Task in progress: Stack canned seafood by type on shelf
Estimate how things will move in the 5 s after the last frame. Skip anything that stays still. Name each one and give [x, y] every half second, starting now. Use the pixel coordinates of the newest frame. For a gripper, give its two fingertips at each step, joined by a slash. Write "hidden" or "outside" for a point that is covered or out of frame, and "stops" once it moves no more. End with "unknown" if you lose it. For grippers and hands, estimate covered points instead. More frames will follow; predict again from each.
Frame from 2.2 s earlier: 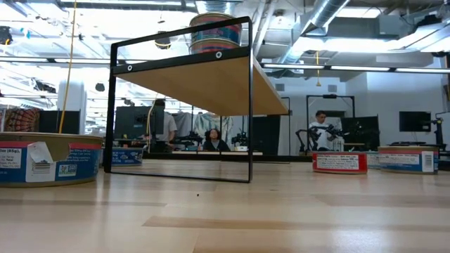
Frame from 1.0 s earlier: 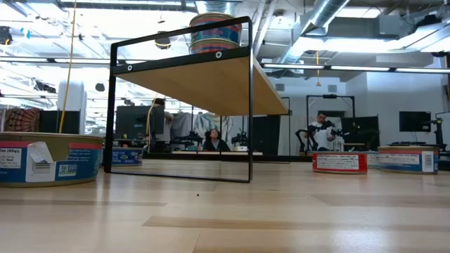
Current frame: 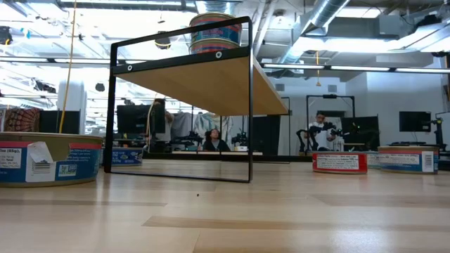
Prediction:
robot's right gripper: outside outside outside outside outside outside outside outside [299, 1]/[303, 14] [350, 56]/[352, 63] [338, 89]/[341, 97]

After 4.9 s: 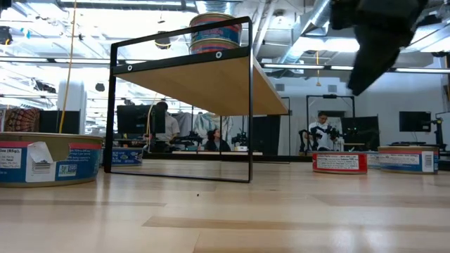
red seafood can: [340, 162] [340, 162] [340, 162] [346, 156] [359, 146] [377, 146] [378, 146] [370, 145] [368, 146] [372, 146] [376, 118]
robot's left gripper: outside outside outside [68, 0]/outside [66, 1]/outside [63, 1]/outside [62, 2]/outside [67, 10]/outside [62, 16]/outside [62, 19]/outside [65, 18]/outside
robot's right gripper: [350, 89]/[354, 95] [339, 145]/[341, 136] [344, 139]/[348, 128] [365, 159]/[366, 147] [376, 157]/[379, 145] [397, 161]/[399, 147] [427, 142]/[424, 128] [371, 78]/[348, 85] [374, 111]/[332, 110] [387, 132]/[347, 128] [402, 112]/[381, 112]

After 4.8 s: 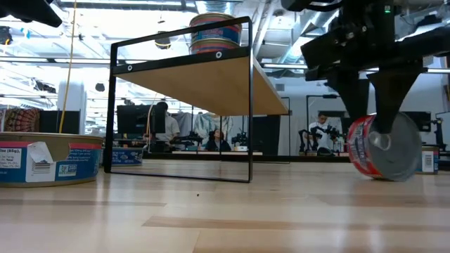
red seafood can: [385, 146] [364, 74] [286, 49] hidden hidden hidden hidden hidden hidden hidden hidden
teal and white seafood can: hidden [382, 160] [382, 160] [382, 160] [382, 160] [382, 160] [382, 160] [372, 153] [366, 148] stops
robot's left gripper: [62, 19]/outside [78, 11]/outside [96, 1]/outside [95, 1]/outside outside outside outside outside outside stops
robot's right gripper: [387, 131]/[363, 129] [360, 62]/[348, 69] [282, 27]/[282, 38] [251, 64]/[255, 77] [265, 54]/[271, 69] [363, 127]/[367, 128] [366, 145]/[371, 138] [363, 159]/[365, 151] [341, 149]/[342, 144] [359, 119]/[371, 117] [353, 119]/[377, 116]

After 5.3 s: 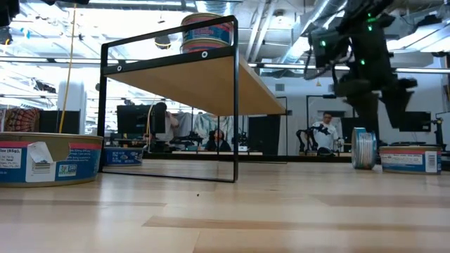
teal and white seafood can: [364, 148] [361, 148] [358, 148] [356, 146] [339, 126] [307, 79] [276, 65] [245, 52] [235, 57] [235, 63] [236, 64]
robot's left gripper: outside [89, 1]/outside [87, 2]/outside [88, 2]/outside [88, 2]/outside [85, 2]/outside [88, 1]/outside [87, 0]/outside [82, 1]/outside outside [70, 0]/outside
robot's right gripper: [371, 132]/[396, 127] [353, 141]/[379, 138] [345, 144]/[371, 141] [345, 148]/[361, 147] [338, 124]/[346, 126] [300, 58]/[305, 69] [257, 25]/[261, 38] [239, 46]/[244, 59] [233, 48]/[241, 69] [267, 44]/[277, 60] [382, 103]/[384, 106]

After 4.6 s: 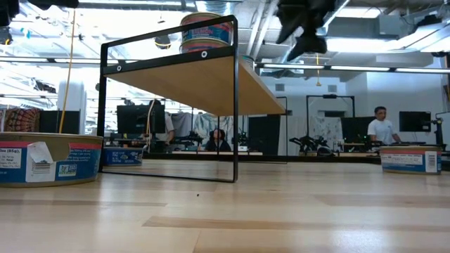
blue and pink salmon can: [411, 160] [411, 160] [411, 160] [412, 160] [414, 160] [409, 149] [449, 146] hidden hidden hidden hidden
robot's left gripper: [80, 0]/outside [72, 0]/outside [72, 1]/outside [72, 1]/outside [72, 1]/outside [72, 1]/outside outside [59, 2]/outside [54, 2]/outside [50, 3]/outside [50, 3]/outside
robot's right gripper: [277, 45]/[286, 61] [401, 118]/[401, 118] [399, 136]/[394, 129] [397, 147]/[390, 135] [400, 138]/[395, 126] [399, 154]/[394, 142] [393, 157]/[386, 147] outside outside outside outside

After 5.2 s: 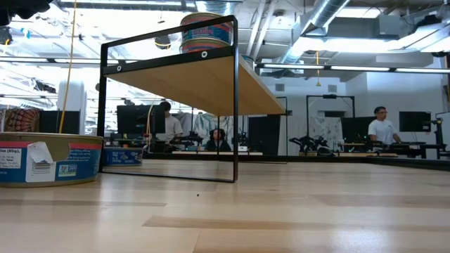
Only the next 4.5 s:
blue and pink salmon can: hidden hidden [407, 55] [341, 26] hidden hidden [208, 3] stops
robot's left gripper: [49, 3]/outside [48, 3]/outside [51, 3]/outside [83, 1]/outside outside outside outside outside outside outside
robot's right gripper: outside outside outside [319, 3]/[321, 30] outside/[269, 9] outside outside/[202, 5] outside/[207, 15] outside/[208, 16] outside/[213, 24]

